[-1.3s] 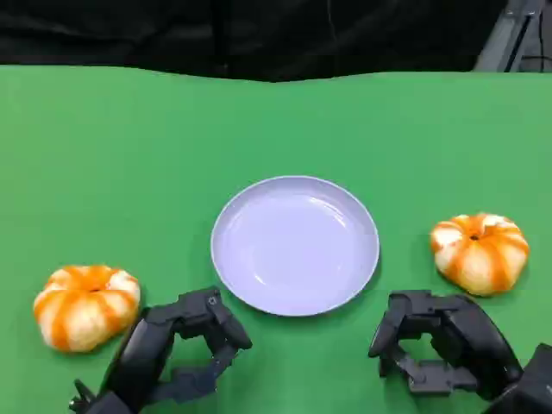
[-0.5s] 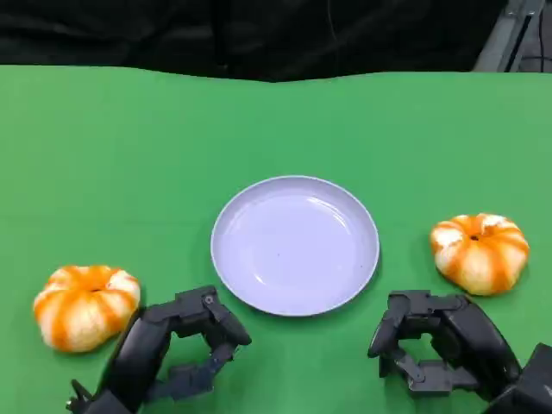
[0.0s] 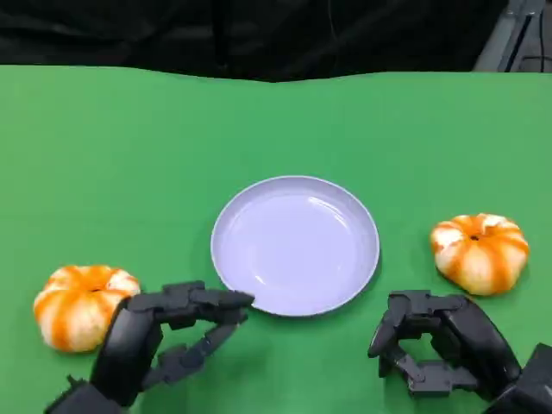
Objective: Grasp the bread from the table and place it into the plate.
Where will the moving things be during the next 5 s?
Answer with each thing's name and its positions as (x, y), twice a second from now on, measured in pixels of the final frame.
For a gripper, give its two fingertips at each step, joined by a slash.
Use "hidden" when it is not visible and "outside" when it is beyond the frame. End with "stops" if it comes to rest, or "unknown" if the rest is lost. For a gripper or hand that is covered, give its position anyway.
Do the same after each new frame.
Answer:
orange-striped bread roll: (87, 308) (87, 308) (87, 308) (87, 308) (87, 308) (87, 305) (86, 300) (85, 299) (84, 299) (92, 290) (100, 281)
left gripper: (236, 325)/(254, 298) (202, 322)/(212, 271) (169, 320)/(170, 243) (139, 320)/(133, 225) (126, 335)/(118, 244) (119, 341)/(111, 255) (117, 342)/(110, 260) (105, 333)/(117, 269) (102, 332)/(118, 275) (111, 326)/(122, 273) (121, 319)/(126, 271)

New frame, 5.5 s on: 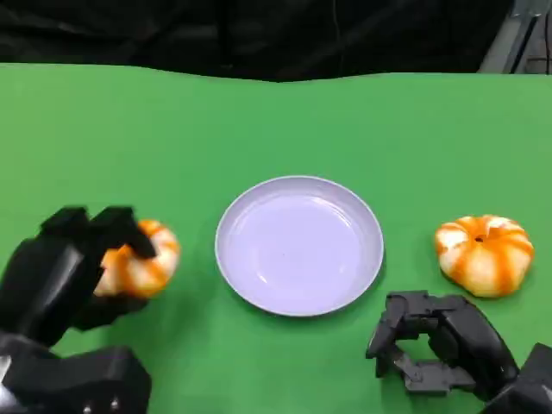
orange-striped bread roll: (131, 260) (141, 243) (179, 224) (199, 223) (219, 221) (250, 223) (277, 224) (281, 226) (284, 229) (292, 240) (301, 251)
left gripper: (147, 302)/(154, 256) (156, 286)/(163, 241) (191, 268)/(200, 224) (211, 267)/(219, 226) (230, 265)/(237, 228) (258, 266)/(267, 230) (283, 267)/(294, 231) (288, 266)/(300, 231) (292, 266)/(306, 228) (302, 268)/(320, 217) (312, 270)/(334, 206)
right gripper: (383, 349)/(367, 357) (382, 348)/(366, 356) (381, 347)/(365, 354) (380, 348)/(364, 355) (380, 348)/(363, 356) (379, 348)/(362, 356) (378, 348)/(361, 356) (377, 347)/(360, 355) (376, 347)/(359, 355) (373, 348)/(357, 355) (371, 348)/(354, 356)

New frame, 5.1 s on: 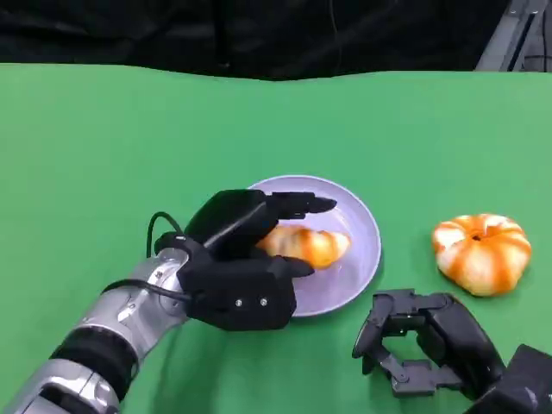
orange-striped bread roll: (303, 254) (307, 268) stops
left gripper: (314, 270)/(336, 204) (315, 255)/(331, 181) (288, 244)/(294, 160) (258, 238)/(253, 144) (235, 249)/(235, 164) (209, 295)/(214, 214) (206, 343)/(216, 267) (223, 371)/(235, 308) (215, 363)/(241, 328) (204, 359)/(230, 349) (198, 357)/(221, 358)
right gripper: (370, 348)/(354, 356) (370, 350)/(354, 359) (371, 351)/(355, 361) (373, 354)/(357, 363) (373, 354)/(357, 364) (374, 354)/(358, 365) stops

